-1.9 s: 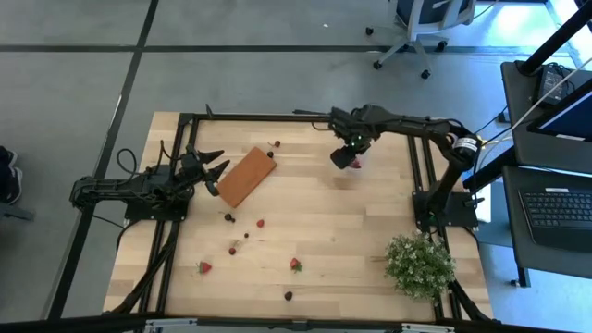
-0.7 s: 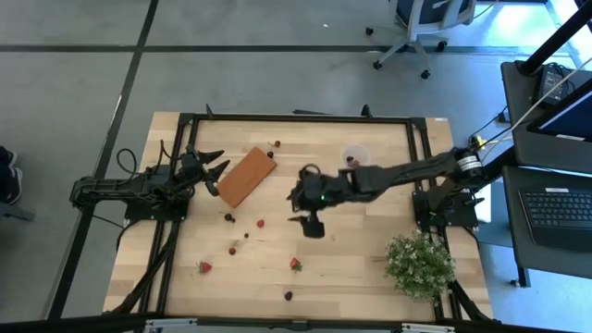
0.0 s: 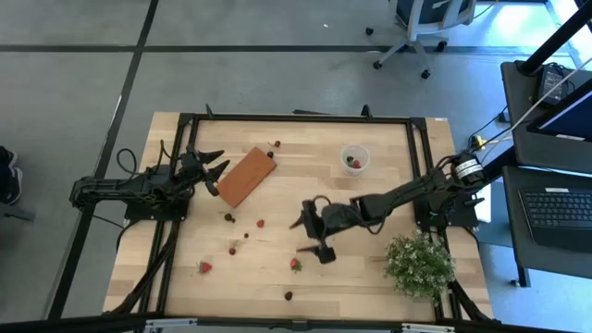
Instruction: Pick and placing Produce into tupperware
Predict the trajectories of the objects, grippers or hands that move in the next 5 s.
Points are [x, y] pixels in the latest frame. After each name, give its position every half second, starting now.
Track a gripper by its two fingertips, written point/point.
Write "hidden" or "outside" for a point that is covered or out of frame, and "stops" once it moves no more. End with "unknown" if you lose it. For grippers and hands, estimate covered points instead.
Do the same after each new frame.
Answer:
strawberry with green leaves: [296, 265] [296, 265] [296, 265] [295, 265] [295, 264] [308, 226] [332, 162] hidden hidden hidden hidden
robot's right gripper: [296, 251]/[290, 229] [293, 271]/[284, 251] [296, 274]/[286, 255] [295, 272]/[288, 258] [293, 268]/[290, 260] [291, 257]/[289, 249] [322, 166]/[324, 159] [350, 142]/[356, 138] [351, 159]/[356, 155] [351, 166]/[357, 161] [349, 165]/[355, 160]

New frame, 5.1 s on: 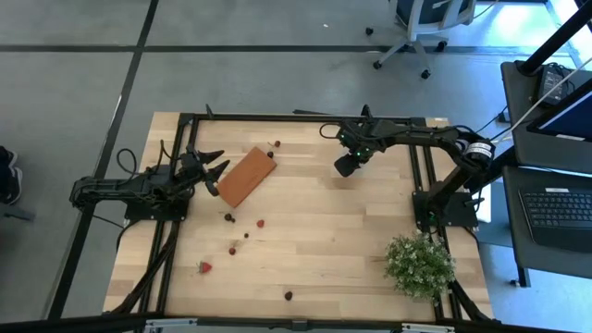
robot's right gripper: [349, 165]/[355, 160] [347, 164]/[356, 157] [312, 161]/[317, 148] [291, 247]/[284, 229] [295, 279]/[286, 264] [291, 308]/[281, 295] [291, 304]/[283, 294] [289, 301]/[285, 295] [280, 272]/[278, 266] [325, 174]/[328, 169] [352, 155]/[357, 152]

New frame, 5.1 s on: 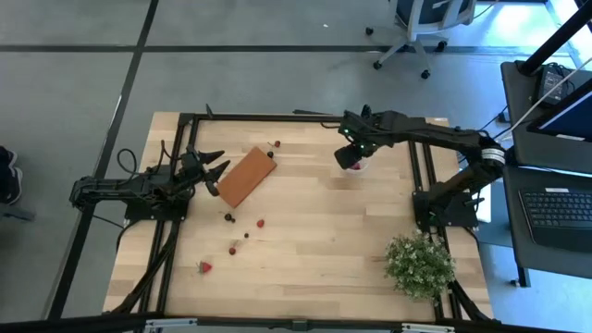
robot's left gripper: [225, 153]/[230, 160] [225, 153]/[230, 160] [225, 153]/[230, 160] [225, 153]/[230, 160] [226, 154]/[230, 161] [226, 154]/[230, 161] [230, 160]/[233, 170] [232, 163]/[234, 175] [249, 180]/[254, 190] [263, 209]/[271, 217] [257, 222]/[266, 229]
robot's right gripper: [353, 156]/[358, 153] [349, 166]/[354, 163] [348, 167]/[353, 163] [347, 165]/[355, 159] [328, 136]/[336, 127] [351, 162]/[354, 149] [367, 171]/[370, 158] [373, 156]/[377, 145] [376, 145]/[381, 134] [375, 146]/[380, 136] [373, 151]/[378, 140]

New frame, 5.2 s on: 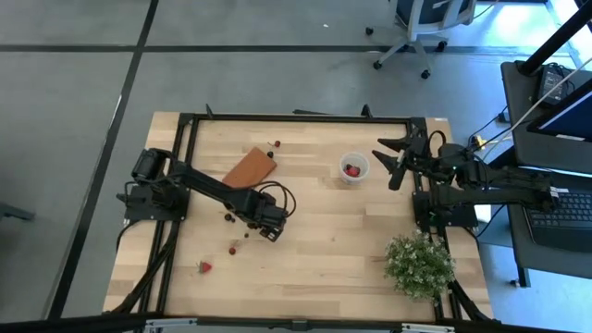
red raspberry: hidden hidden hidden hidden hidden [338, 145] [350, 151] [364, 156] [366, 154] [369, 160] [369, 161]
robot's left gripper: [257, 221]/[267, 228] [256, 222]/[266, 229] [258, 223]/[264, 227] [261, 224]/[265, 227] [312, 209]/[314, 211] [336, 149]/[337, 151] [353, 152]/[354, 156] [367, 152]/[367, 157] [368, 152]/[369, 157] [371, 158]/[371, 164] [371, 158]/[371, 164]
robot's right gripper: [373, 151]/[378, 140] [373, 151]/[378, 141] [373, 152]/[378, 141] [372, 153]/[377, 142] [372, 152]/[378, 141] [373, 152]/[378, 141] [372, 154]/[377, 143] [371, 158]/[373, 152] [371, 162]/[371, 156] [366, 162]/[366, 157] [366, 161]/[366, 158]

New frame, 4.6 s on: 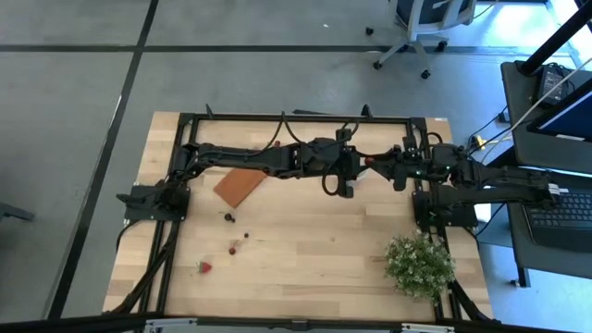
red raspberry: [369, 161] [369, 161] [368, 161] [362, 158] [356, 154] hidden hidden hidden hidden [348, 171] [347, 170]
robot's left gripper: [371, 158]/[371, 164] [371, 158]/[371, 163] [371, 158]/[371, 166] [360, 159]/[362, 174] [319, 164]/[323, 177] [292, 169]/[296, 180] [272, 179]/[277, 188] [269, 184]/[274, 193] [260, 199]/[264, 208] [248, 209]/[254, 218] [248, 227]/[255, 237]
robot's right gripper: [366, 162]/[366, 157] [366, 161]/[366, 158] [366, 161]/[366, 159] [364, 158]/[365, 155] [350, 156]/[353, 154] [350, 161]/[353, 159] [350, 168]/[354, 166] [348, 169]/[355, 165] [333, 148]/[338, 142] [328, 143]/[333, 135] [330, 137]/[335, 129]

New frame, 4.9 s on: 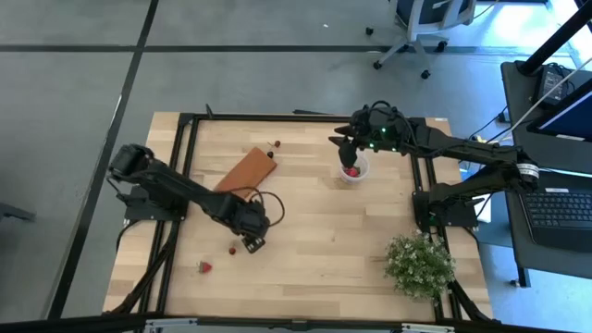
robot's left gripper: [248, 227]/[254, 236] [245, 233]/[252, 242] [245, 235]/[249, 240] [246, 236]/[247, 237] [257, 218]/[257, 219] [289, 170]/[289, 171] [301, 156]/[301, 157] [301, 155]/[301, 157] [302, 154]/[302, 156] [302, 154]/[303, 157] [302, 156]/[303, 161]
robot's right gripper: [330, 138]/[335, 131] [330, 136]/[336, 129] [330, 136]/[336, 129] [331, 137]/[336, 129] [327, 151]/[331, 146] [320, 155]/[321, 151] [309, 158]/[310, 154] [300, 158]/[301, 155] stops

